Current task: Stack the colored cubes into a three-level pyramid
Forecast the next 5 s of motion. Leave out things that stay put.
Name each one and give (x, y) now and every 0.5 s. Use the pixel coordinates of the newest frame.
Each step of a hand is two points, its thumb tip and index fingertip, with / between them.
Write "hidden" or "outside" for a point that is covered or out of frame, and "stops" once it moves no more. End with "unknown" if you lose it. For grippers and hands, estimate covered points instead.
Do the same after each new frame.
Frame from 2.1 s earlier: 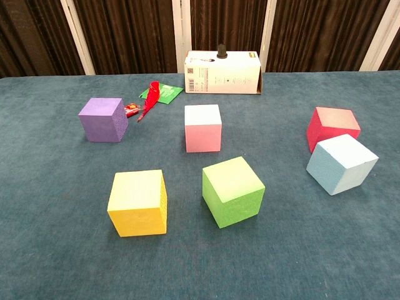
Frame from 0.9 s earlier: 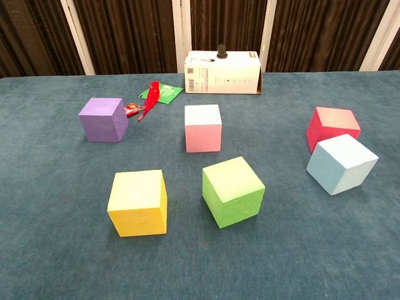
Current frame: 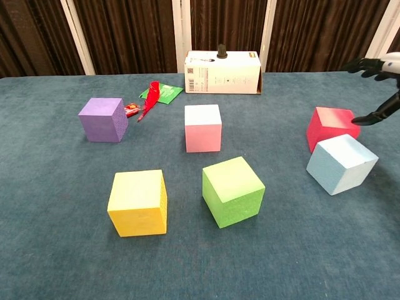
red cube: (332, 130) (332, 130) (332, 130) (332, 130) (332, 130) (333, 130) (308, 129) (265, 126) (251, 126) (239, 125) (237, 126)
right robot hand: (352, 121)/(341, 69) (331, 125)/(321, 75) (327, 129)/(315, 81) (329, 131)/(315, 87) (330, 134)/(319, 99) (330, 134)/(322, 107) (304, 133)/(297, 106) (261, 129)/(253, 103) (246, 128)/(239, 103) (234, 127)/(227, 101) (231, 129)/(225, 103)

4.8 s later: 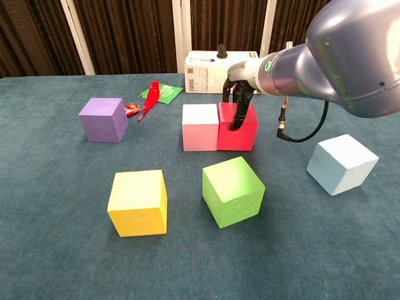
left robot hand: outside outside outside outside outside outside outside outside (0, 92)/(29, 44) (36, 113)/(63, 71) (74, 126)/(98, 87)
right robot hand: (231, 129)/(225, 103) (230, 129)/(224, 103) (229, 130)/(222, 104) (229, 130)/(221, 103) (233, 129)/(221, 98) (257, 118)/(242, 74) (361, 74)/(342, 16) outside outside outside outside

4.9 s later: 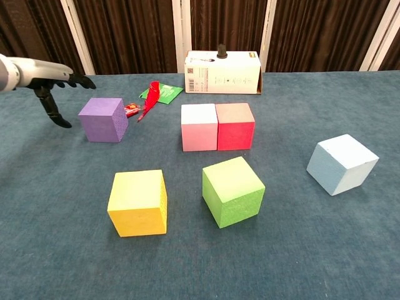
purple cube: (104, 120) (104, 120) (104, 120) (105, 120) (108, 114) (119, 115) (132, 124) (143, 127) (151, 127) (157, 127) (162, 127)
left robot hand: (70, 126)/(94, 88) (102, 122)/(121, 87) (97, 124)/(116, 97) (99, 126)/(115, 98) (104, 118)/(118, 91) (115, 117)/(128, 92) (130, 126)/(141, 100) (143, 131)/(153, 104) (152, 131)/(160, 103) (159, 132)/(166, 104) (164, 133)/(170, 104)

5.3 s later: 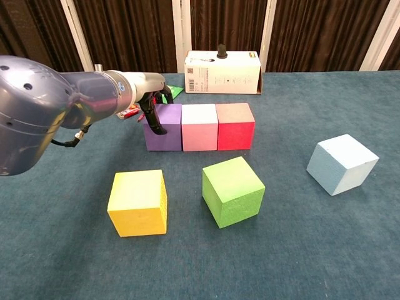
light blue cube: (341, 164) (341, 164) (341, 164) (341, 164) (341, 164) (341, 164) (341, 164) (341, 164) (341, 164) (342, 164) (333, 153)
left robot hand: (165, 133)/(172, 104) (167, 133)/(173, 105) (164, 135)/(173, 104) (167, 128)/(179, 90) (105, 60)/(118, 17) outside outside outside outside outside outside
right robot hand: outside outside outside outside outside (399, 134)/(376, 81) (379, 156)/(341, 102) (363, 169)/(323, 122) (357, 171)/(322, 135) (357, 172)/(327, 140) (346, 159)/(318, 127)

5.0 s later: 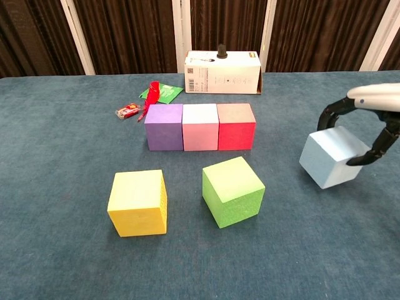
light blue cube: (334, 156) (302, 106) (251, 69) (225, 82) (220, 92) (217, 93) (217, 94) stops
right robot hand: (348, 163)/(319, 131) (314, 107)/(291, 76) (255, 65)/(240, 40) (224, 81)/(219, 56) (217, 91)/(214, 67) (215, 91)/(212, 68) (215, 94)/(212, 69) (216, 94)/(212, 69) (212, 95)/(208, 70) (213, 96)/(210, 71) (214, 97)/(211, 72)

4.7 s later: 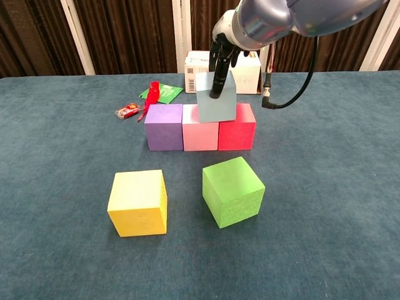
left robot hand: outside outside outside outside outside outside outside outside (0, 134)/(34, 67) (36, 164)/(74, 97) (77, 188)/(115, 123)
right robot hand: (214, 97)/(211, 72) (213, 97)/(210, 72) (213, 97)/(210, 72) (214, 97)/(210, 72) (214, 98)/(209, 70) (242, 80)/(235, 41) (284, 53)/(276, 4) outside outside outside outside

